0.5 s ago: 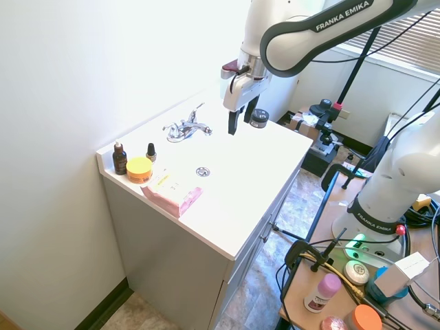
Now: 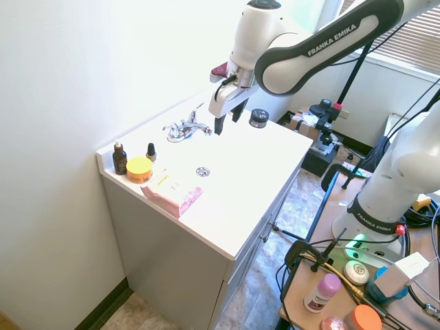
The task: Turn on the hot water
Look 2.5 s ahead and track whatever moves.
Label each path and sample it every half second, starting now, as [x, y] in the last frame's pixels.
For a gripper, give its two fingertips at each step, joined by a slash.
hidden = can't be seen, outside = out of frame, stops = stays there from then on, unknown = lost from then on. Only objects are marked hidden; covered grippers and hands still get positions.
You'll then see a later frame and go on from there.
robot gripper: [218, 135]/[234, 122] [193, 121]/[211, 108] [169, 120]/[188, 106] [163, 126]/[183, 111] [173, 129]/[193, 115] [186, 129]/[206, 115]

